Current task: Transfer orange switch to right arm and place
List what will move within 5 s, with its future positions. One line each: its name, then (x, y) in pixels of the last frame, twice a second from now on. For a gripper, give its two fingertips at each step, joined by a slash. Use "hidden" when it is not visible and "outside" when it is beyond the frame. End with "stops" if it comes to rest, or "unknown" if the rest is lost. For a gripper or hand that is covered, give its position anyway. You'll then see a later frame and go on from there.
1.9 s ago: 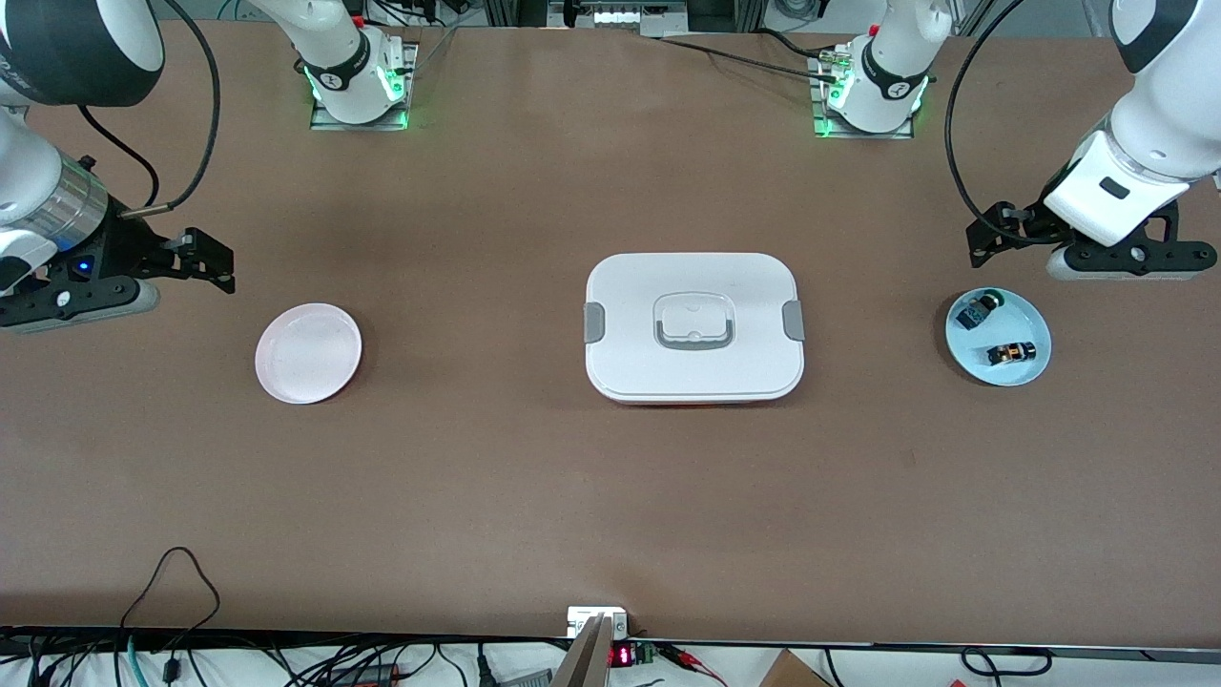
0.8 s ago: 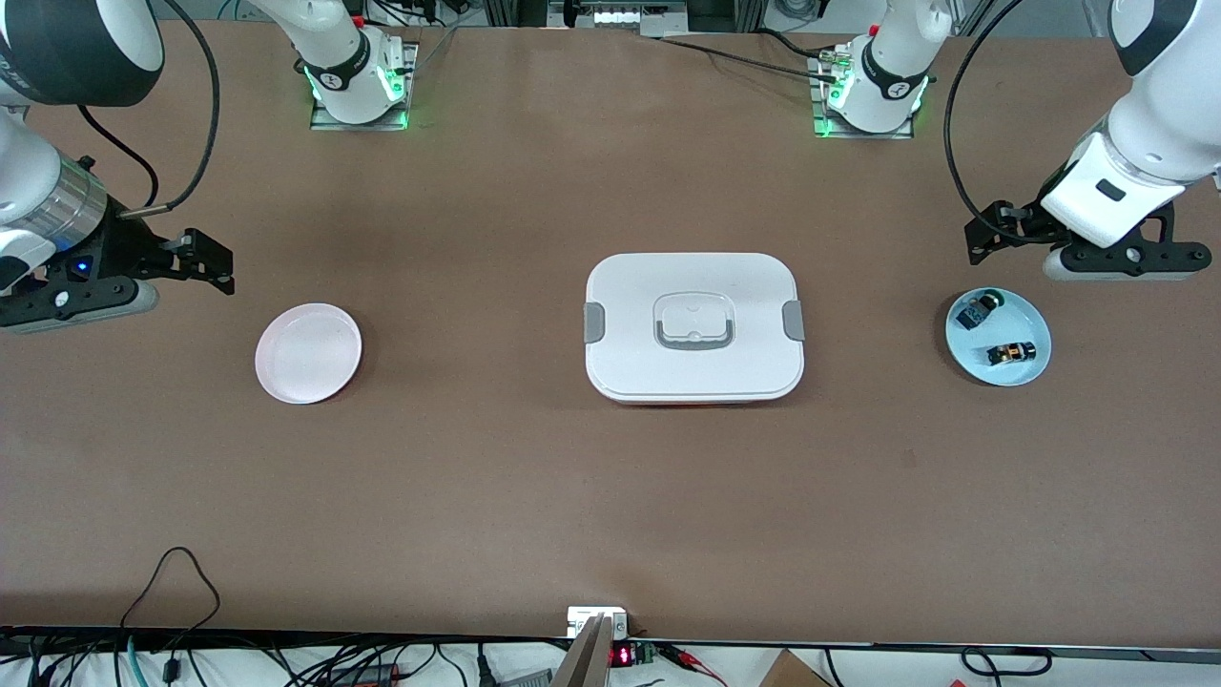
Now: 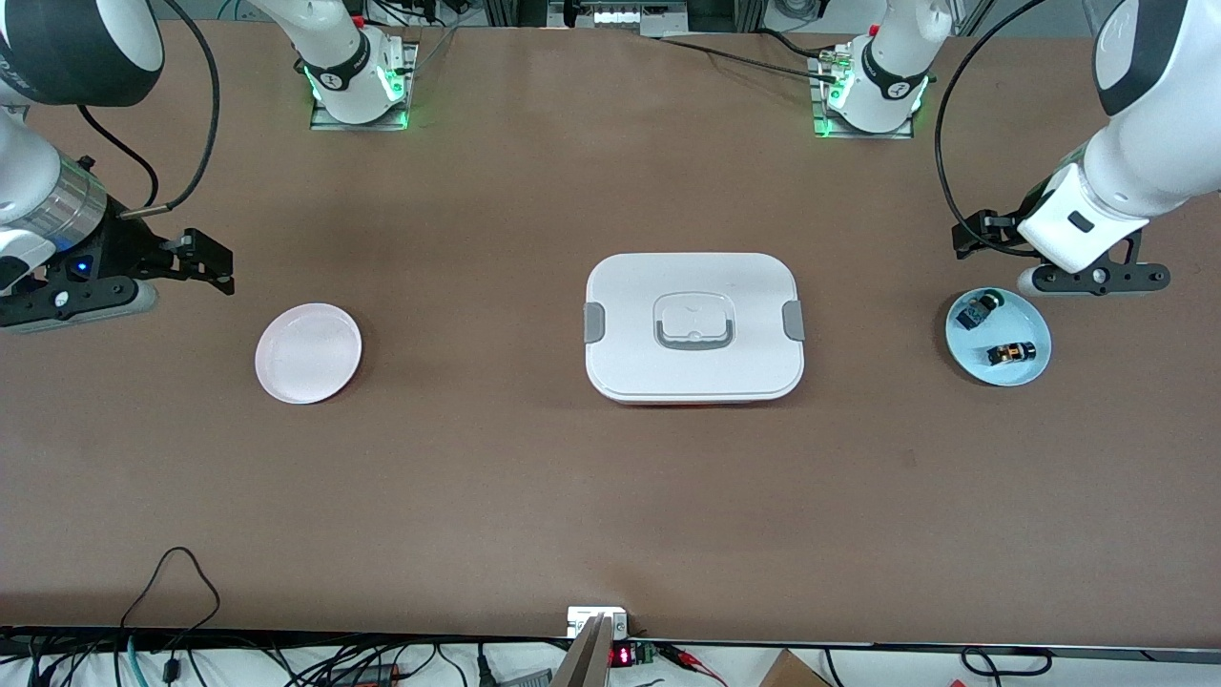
orange and black switch: (1011, 353) (1011, 353) (1011, 353) (1011, 353) (1011, 353) (1011, 353) (1011, 353) (1011, 353) (1013, 353) (1007, 350) (957, 331)
robot's left gripper: (960, 252)/(1032, 251) (993, 286)/(1054, 275) (1001, 325)/(1055, 313) (1009, 363)/(1060, 356) (1000, 362)/(1048, 357) (991, 355)/(1037, 350) (987, 358)/(1033, 353) (989, 358)/(1025, 354) (997, 361)/(1033, 357) (1002, 356)/(1041, 359) (943, 328)/(968, 342)

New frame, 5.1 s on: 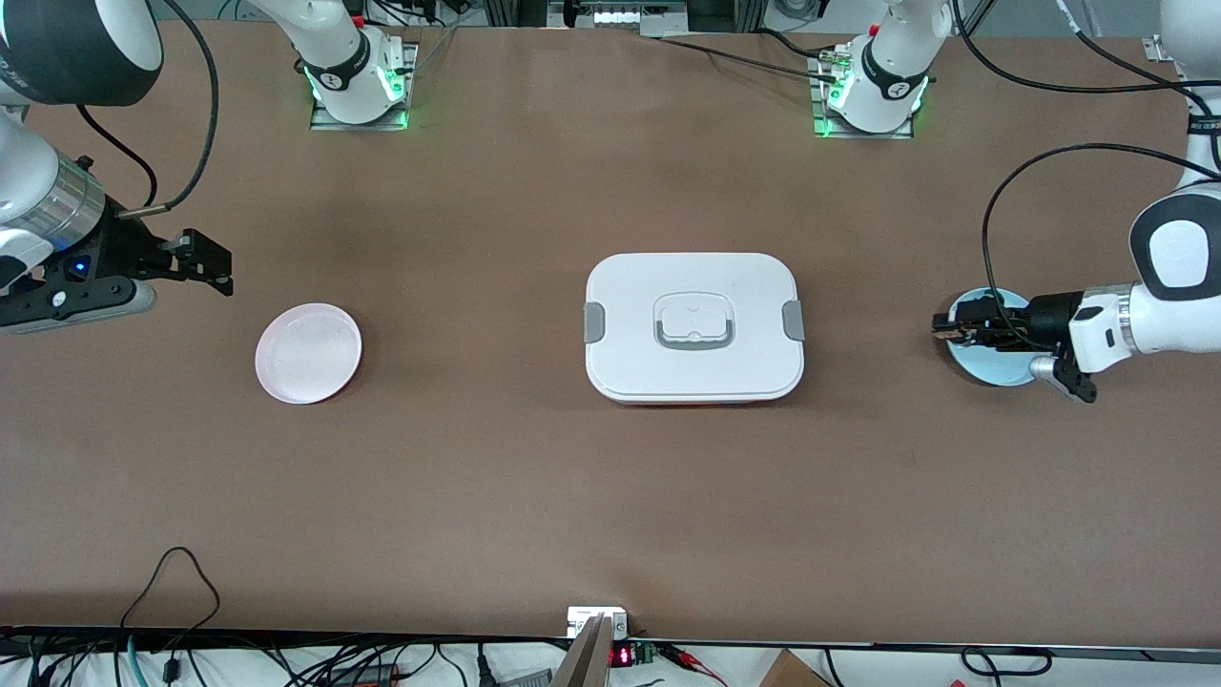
orange and black switch: (946, 326) (873, 322) (787, 314) (719, 315) (666, 309) (614, 303) (597, 302) (597, 302) (597, 301) (597, 300) (564, 308)
robot's left gripper: (933, 323)/(954, 339) (862, 307)/(870, 343) (776, 282)/(770, 332) (700, 285)/(691, 338) (637, 276)/(630, 331) (593, 273)/(591, 328) (588, 271)/(585, 326) stops
robot's right gripper: (146, 301)/(223, 288) (140, 304)/(218, 291) (135, 304)/(212, 292) (253, 280)/(307, 256) (402, 282)/(421, 270) (509, 287)/(521, 286) (567, 292)/(578, 299) (585, 289)/(595, 299) (602, 286)/(613, 296) stops

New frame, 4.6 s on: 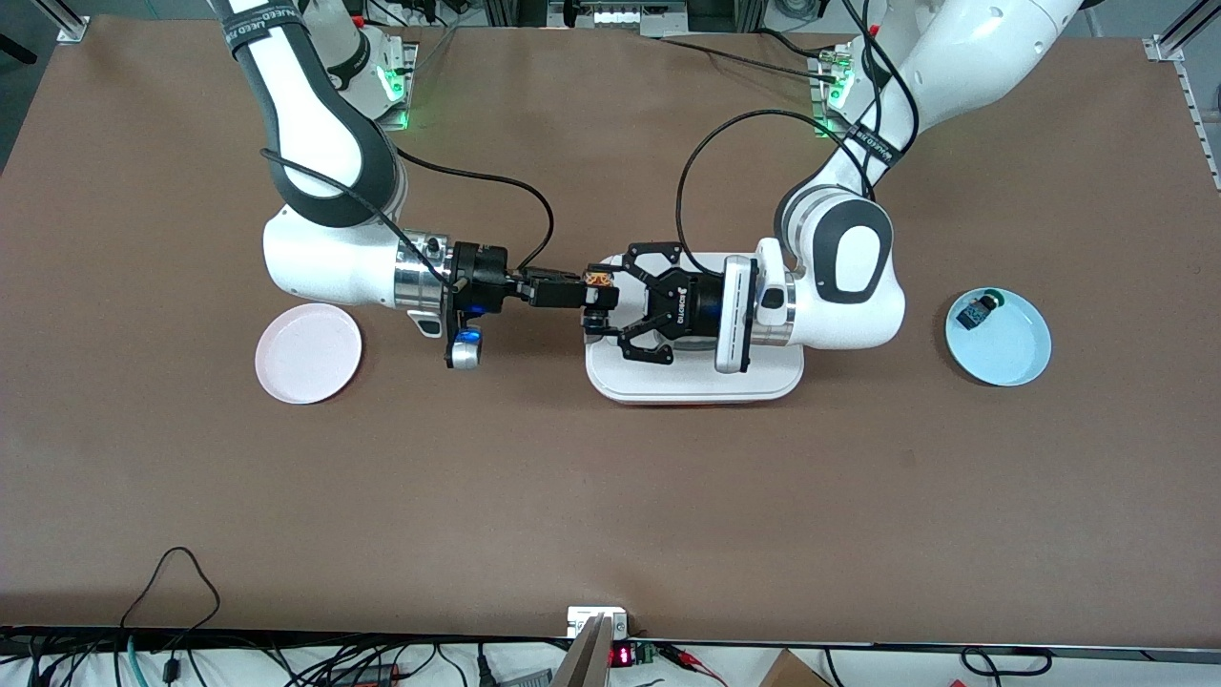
orange and black switch: (597, 300) (554, 310) (510, 320) (434, 318) (354, 319) (304, 332) (286, 346) (300, 348) stops
robot's left gripper: (587, 271)/(585, 327) (584, 257)/(580, 330) (595, 262)/(591, 335) (619, 260)/(617, 329) (631, 249)/(640, 312) (688, 233)/(714, 282) (810, 228)/(864, 259) (903, 266)/(979, 276) (982, 297)/(1056, 293) (994, 268)/(1069, 268) (992, 255)/(1068, 255)
robot's right gripper: (610, 290)/(615, 294) (602, 294)/(605, 298) (542, 310)/(547, 313) (443, 306)/(453, 305) (354, 312)/(371, 310) (296, 329)/(317, 323) (275, 354)/(294, 349) (289, 355)/(307, 351) (290, 358)/(309, 354) (242, 363)/(294, 350) (144, 315)/(212, 296)

